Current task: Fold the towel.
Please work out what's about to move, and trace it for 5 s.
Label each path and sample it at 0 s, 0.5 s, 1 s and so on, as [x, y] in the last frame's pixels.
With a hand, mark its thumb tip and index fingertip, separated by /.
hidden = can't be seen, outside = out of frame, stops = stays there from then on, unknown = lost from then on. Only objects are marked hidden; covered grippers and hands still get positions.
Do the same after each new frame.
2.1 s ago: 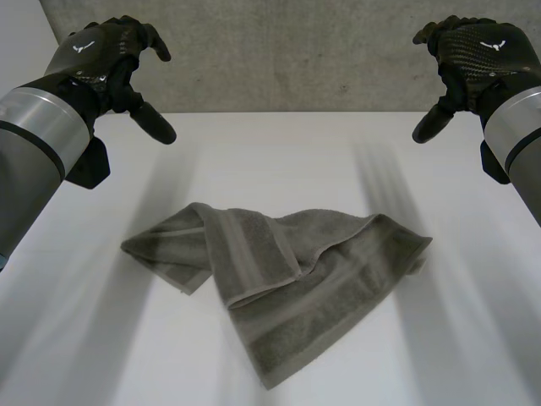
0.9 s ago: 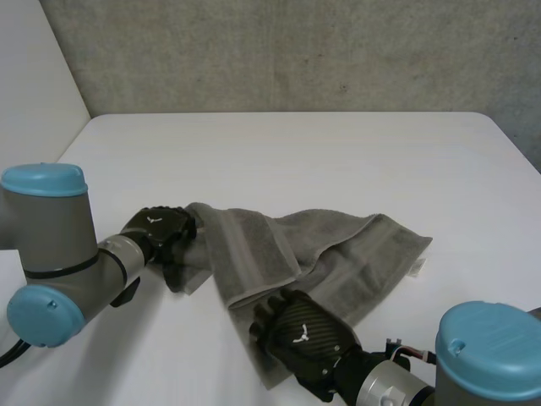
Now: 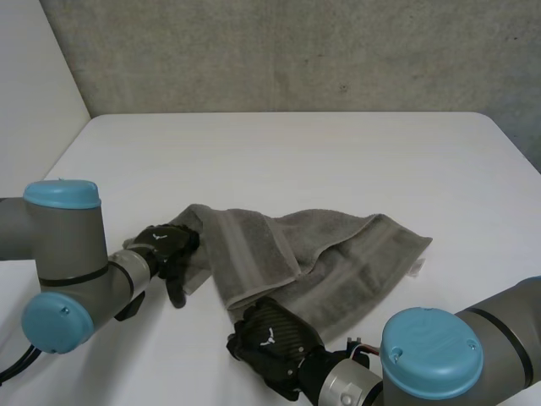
gray towel: [283, 272] [287, 258] [289, 255] [289, 255] [284, 251] [280, 250] [279, 250] stops
left hand: [180, 305]/[196, 245] [181, 302]/[197, 243] [183, 292]/[197, 245] [178, 258]/[189, 242] [172, 246]/[179, 211] [173, 273]/[179, 233] [178, 291]/[184, 259] [177, 287]/[183, 260] [167, 274]/[174, 254] [158, 264]/[166, 249] [164, 284]/[172, 266]
right hand: [254, 365]/[232, 348] [275, 317]/[256, 296] [289, 304]/[270, 282] [289, 304]/[270, 282] [313, 280]/[296, 256] [325, 272]/[309, 247] [325, 275]/[309, 250] [325, 277]/[309, 252] stops

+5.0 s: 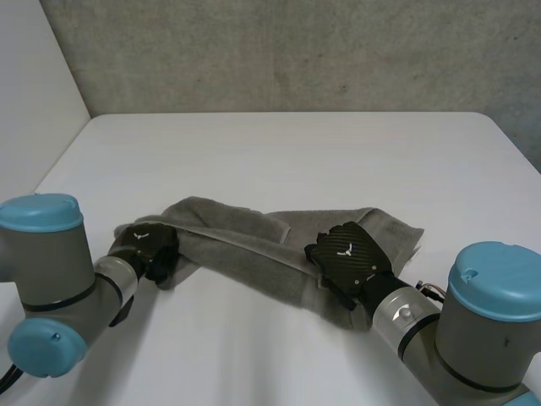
gray towel: [276, 251] [276, 251] [276, 251] [278, 250] [278, 250] [278, 250] [272, 214] [265, 179] [258, 145] [257, 141] [267, 191]
left hand: [164, 284]/[172, 266] [165, 277]/[173, 258] [166, 275]/[174, 256] [172, 300]/[181, 250] [172, 285]/[178, 251] [165, 267]/[172, 252] [147, 200]/[156, 178] [145, 169]/[153, 148] [143, 139]/[150, 118] [145, 156]/[152, 136] [149, 233]/[162, 205]
right hand: [325, 280]/[308, 255] [324, 281]/[307, 255] [324, 282]/[307, 256] [324, 282]/[307, 257] [323, 283]/[306, 258] [322, 284]/[305, 259] [348, 186]/[333, 156] [358, 163]/[342, 135] [367, 140]/[352, 114] [377, 155]/[360, 129] [385, 230]/[363, 200]

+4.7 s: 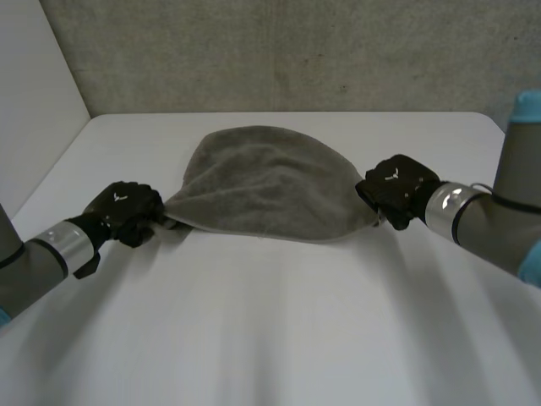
gray towel: [268, 189] [266, 193] [265, 195] [265, 195] [265, 195] [265, 194] [294, 137] [288, 138] [281, 169] [276, 199] [276, 211]
left hand: [150, 237]/[161, 220] [148, 231]/[163, 195] [148, 256]/[150, 209] [136, 244]/[139, 219] [130, 238]/[134, 222] [126, 226]/[130, 211] [57, 58]/[65, 44] [93, 63]/[100, 47] [118, 147]/[125, 130] [131, 227]/[140, 210] [135, 255]/[147, 234]
right hand: [382, 220]/[362, 194] [387, 237]/[364, 204] [386, 256]/[361, 218] [381, 256]/[353, 221] [372, 249]/[349, 225] [377, 225]/[362, 205] [481, 64]/[468, 41] [440, 15]/[421, 0] [412, 119]/[393, 103] [401, 232]/[382, 211] [397, 252]/[379, 231]

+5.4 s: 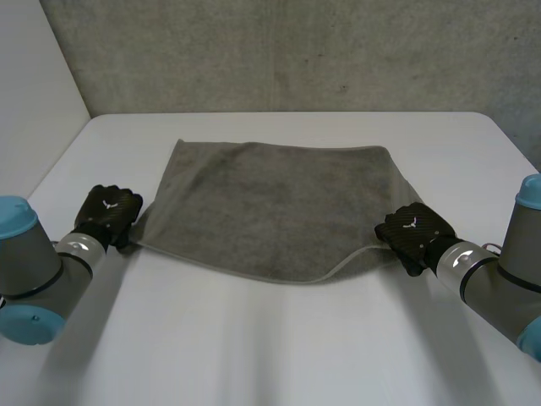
gray towel: [276, 211] [282, 177] [284, 149] [286, 121] [287, 139] [294, 176] [309, 208] [305, 220] [299, 223] stops
left hand: [125, 249]/[134, 227] [95, 170]/[101, 149] [93, 127]/[101, 104] [90, 85]/[100, 59] [100, 112]/[111, 87] [66, 156]/[81, 126] [112, 179]/[123, 159] [134, 190]/[143, 154] [145, 207]/[153, 155] [153, 230]/[161, 174] [157, 233]/[164, 176]
right hand: [397, 254]/[380, 234] [426, 164]/[410, 136] [436, 126]/[420, 95] [445, 88]/[429, 54] [445, 113]/[426, 81] [486, 154]/[466, 124] [463, 170]/[445, 146] [438, 180]/[418, 140] [432, 201]/[408, 142] [443, 238]/[417, 181] [422, 255]/[399, 213]

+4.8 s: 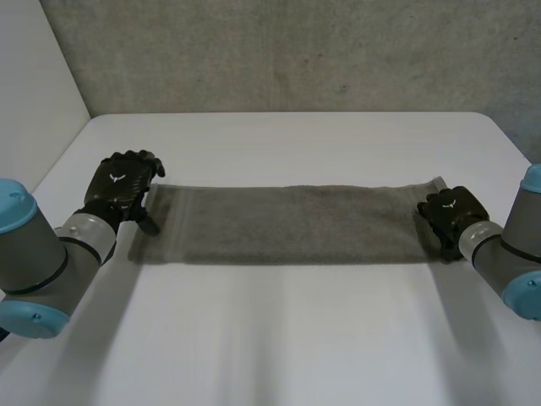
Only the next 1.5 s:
right hand: [446, 257]/[422, 212] [385, 251]/[364, 213] [324, 246]/[307, 215] [276, 241]/[260, 216]

